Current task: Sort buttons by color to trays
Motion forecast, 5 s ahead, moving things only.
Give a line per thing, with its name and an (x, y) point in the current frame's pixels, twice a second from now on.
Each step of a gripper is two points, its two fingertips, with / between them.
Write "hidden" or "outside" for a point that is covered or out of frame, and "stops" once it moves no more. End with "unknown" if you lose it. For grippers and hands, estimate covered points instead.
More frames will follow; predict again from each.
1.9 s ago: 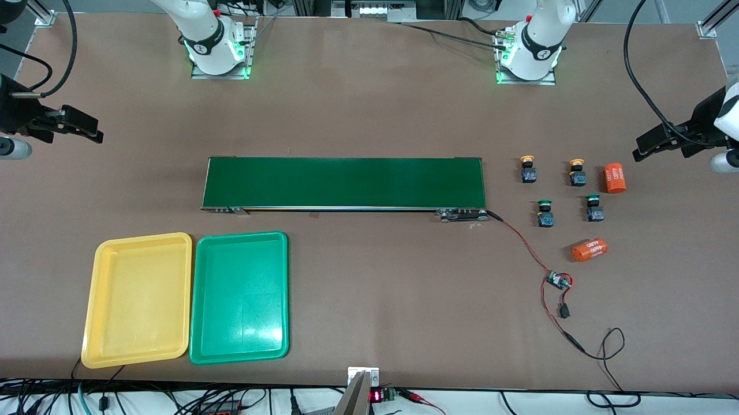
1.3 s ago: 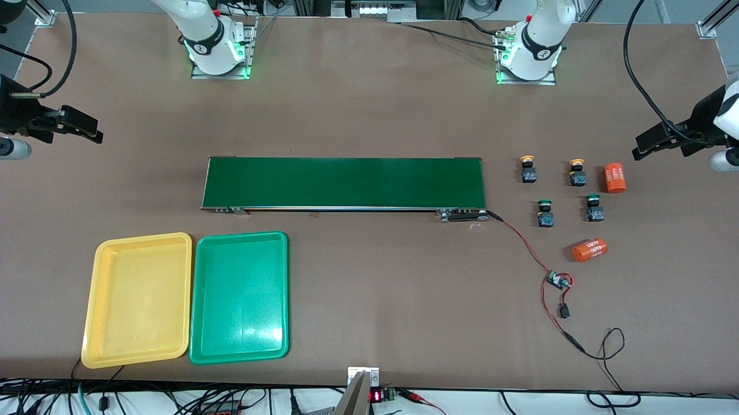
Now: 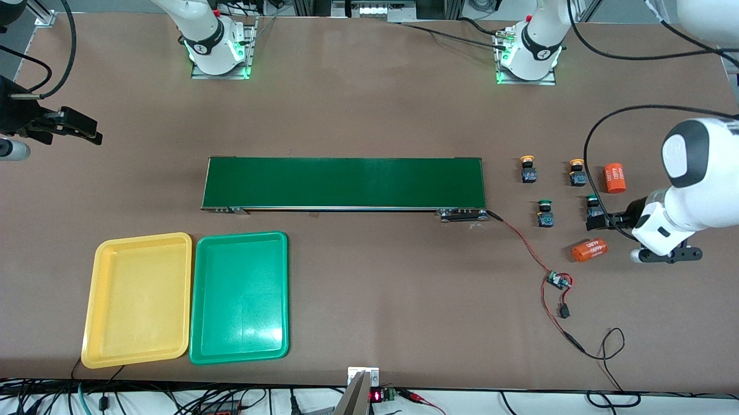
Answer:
orange cylinder: (590, 249) (590, 249) (590, 249) (590, 249) (589, 250) (585, 249) (532, 211) (464, 182) (441, 172) (441, 174) (434, 175)
robot's left gripper: (588, 226)/(623, 225) (593, 237)/(625, 247) (588, 238)/(612, 262) (581, 234)/(598, 262) (578, 238)/(593, 265) (583, 247)/(591, 262) (532, 207)/(535, 224) (467, 175)/(464, 192) (443, 164)/(440, 180) (445, 163)/(441, 186) (514, 192)/(520, 223)

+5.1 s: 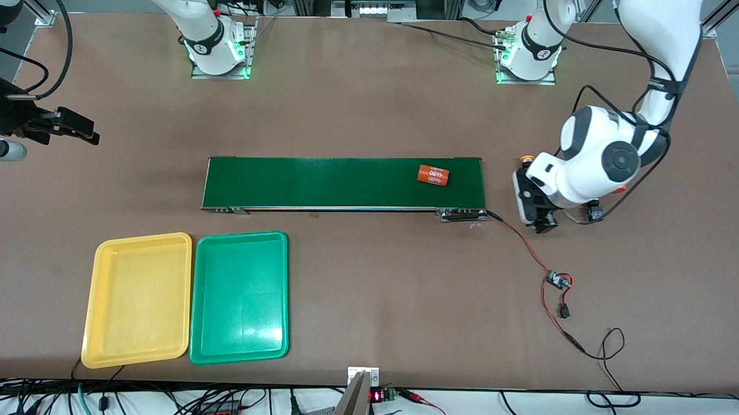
orange cylinder: (433, 175) (425, 180) (418, 181) (411, 181) (404, 181) (398, 181) (392, 181) (385, 181) (379, 180) (372, 179) (365, 179)
yellow push button: (528, 169) (528, 169) (528, 169) (528, 169) (528, 169) (528, 169) (528, 170) (530, 178) (524, 184) hidden hidden
robot's left gripper: (520, 193)/(527, 224) (518, 190)/(538, 214) (524, 186)/(551, 199) (519, 174)/(548, 175) (517, 167)/(545, 165) (514, 165)/(541, 162) (519, 166)/(532, 165) (523, 173)/(532, 172) (523, 183)/(534, 183) (475, 176)/(486, 178) (463, 179)/(473, 181)

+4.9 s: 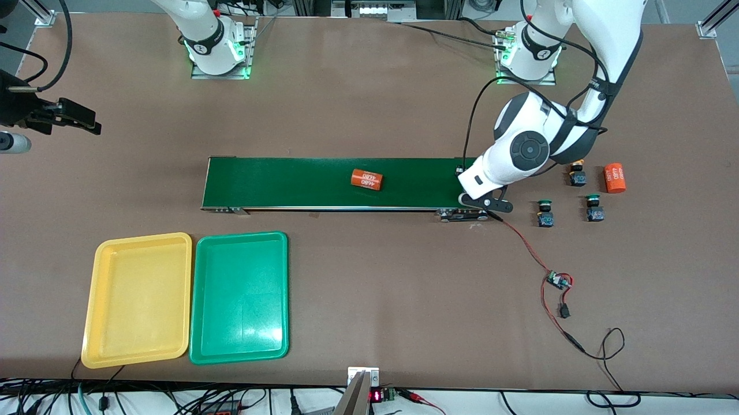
orange cylinder: (366, 179) (359, 178) (352, 178) (345, 178) (339, 178) (333, 178) (326, 178) (319, 178) (312, 178) (305, 178) (299, 178)
yellow push button: hidden hidden (453, 181) (449, 181) (443, 181) (437, 181) (430, 181) (423, 181) (416, 181) (409, 181) (403, 181)
robot's left gripper: (464, 180)/(475, 182) (458, 175)/(468, 177) (453, 176)/(477, 180) (518, 191)/(550, 187) (555, 184)/(585, 178) (565, 174)/(594, 171) (567, 172)/(595, 171) (562, 172)/(590, 171) (567, 172)/(581, 172) (570, 182)/(583, 182) (520, 184)/(534, 187)
robot's right gripper: (52, 130)/(97, 131) (50, 128)/(95, 128) (50, 129)/(95, 130) (64, 139)/(108, 139) (75, 137)/(116, 137) (105, 113)/(142, 111) (94, 114)/(134, 112) (124, 119)/(164, 114) (201, 129)/(237, 124) (261, 137)/(295, 136) (267, 148)/(301, 147)

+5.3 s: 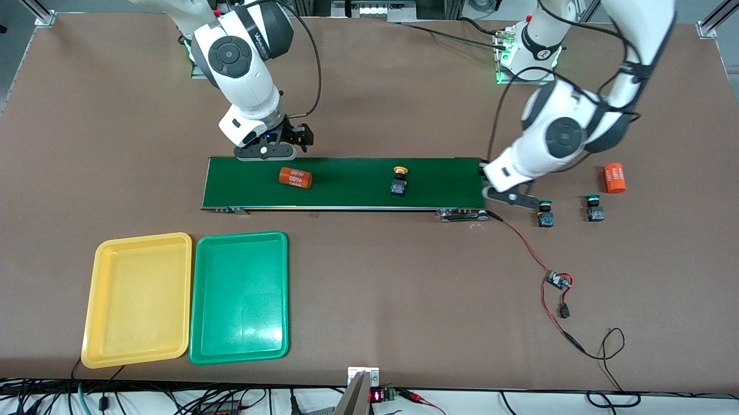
orange cylinder: (296, 178) (289, 178) (282, 177) (276, 176) (270, 176) (263, 176) (257, 176) (249, 175) (243, 174) (236, 174) (229, 174)
orange cylinder: (614, 178) (614, 178) (614, 178) (614, 178) hidden (614, 178) (614, 178) (614, 178) (619, 185) (587, 203) (503, 184)
yellow push button: (400, 181) (393, 181) (386, 181) (380, 181) (373, 181) (367, 181) (360, 181) (352, 181) (345, 181) (338, 181) (332, 180)
yellow push button: hidden hidden hidden (447, 178) (441, 178) (434, 178) (427, 178) (420, 178) (413, 178) (406, 178) (399, 178)
robot's left gripper: (483, 178)/(496, 181) (450, 175)/(463, 176) (445, 177)/(468, 180) (493, 200)/(523, 197) (546, 214)/(575, 207) (612, 207)/(641, 201) (610, 185)/(636, 180) (600, 179)/(624, 175) (614, 184)/(629, 186) (573, 191)/(589, 201) (501, 176)/(510, 191)
robot's right gripper: (269, 151)/(303, 150) (270, 153)/(304, 152) (269, 153)/(303, 153) (261, 149)/(294, 150) (258, 150)/(292, 150) (255, 159)/(289, 160) (262, 168)/(296, 169) (286, 172)/(317, 176) (295, 175)/(327, 178) (300, 182)/(332, 185) (308, 181)/(339, 185)

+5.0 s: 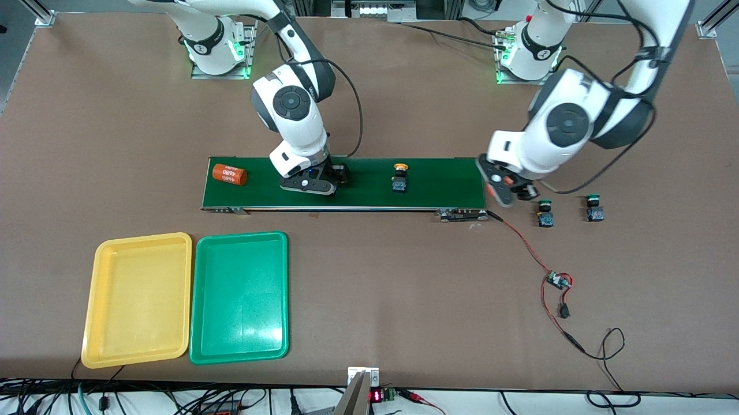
orange cylinder: (229, 174) (223, 173) (217, 172) (211, 169) (203, 166) (191, 165) (180, 164) stops
orange cylinder: (503, 184) (474, 180) (455, 177) (452, 179) (445, 180) (439, 179) (433, 179) (426, 179) (419, 179) (413, 179) (406, 179)
yellow push button: (333, 180) (326, 180) (306, 185) (257, 208) (209, 241) (174, 258) (146, 271) stops
yellow push button: (400, 178) (393, 178) (386, 178) (379, 178) (373, 178) (366, 178) (359, 178) (352, 178) (347, 178) (340, 178) (334, 178)
robot's left gripper: (502, 176)/(511, 191) (461, 171)/(462, 186) (458, 170)/(458, 185) (464, 172)/(466, 201) (530, 207)/(546, 237) (550, 218)/(578, 236) (538, 221)/(567, 226) (529, 217)/(557, 218) (531, 210)/(549, 211) (533, 211)/(544, 211) (502, 199)/(514, 201)
robot's right gripper: (308, 181)/(339, 185) (309, 183)/(336, 186) (293, 187)/(308, 188) (256, 213)/(272, 215) (192, 247)/(207, 247) (141, 262)/(156, 260) (138, 276)/(153, 274) (132, 273)/(159, 269) (148, 238)/(179, 236) (203, 197)/(235, 197) (268, 172)/(299, 176)

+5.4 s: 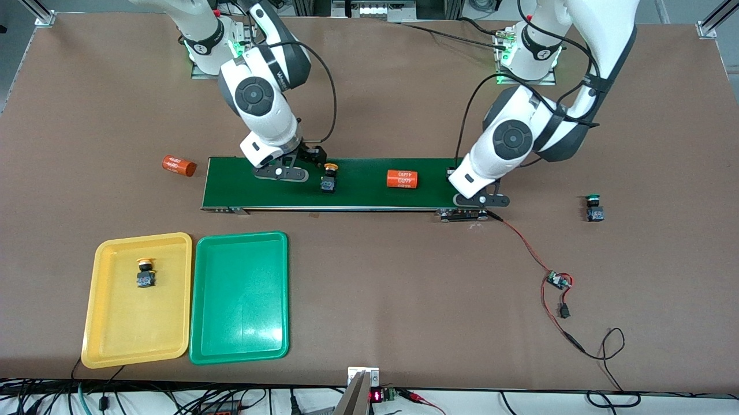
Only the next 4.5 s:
orange cylinder: (402, 179) (395, 179) (389, 179) (382, 179) (376, 179) (369, 179) (363, 179) (356, 179) (349, 179) (343, 179)
yellow push button: (329, 178) (322, 178) (316, 178) (309, 180) (293, 186) (223, 219) (179, 243) (168, 257) stops
green push button: hidden hidden hidden hidden (449, 180) (443, 180) (437, 180) (430, 180) (423, 180) (417, 180)
robot's left gripper: (458, 181)/(470, 181) (458, 178)/(470, 179) (453, 177)/(469, 178) (481, 192)/(513, 188) (562, 212)/(592, 201) (589, 212)/(620, 206) (583, 207)/(612, 206) (577, 204)/(605, 206) (579, 204)/(605, 205) (579, 205)/(599, 206)
robot's right gripper: (285, 163)/(316, 166) (289, 166)/(320, 169) (291, 175)/(322, 178) (295, 182)/(319, 185) (290, 193)/(303, 194) (224, 227)/(238, 227) (168, 253)/(181, 252) (160, 267)/(174, 266) (152, 268)/(179, 266) (154, 244)/(185, 242)

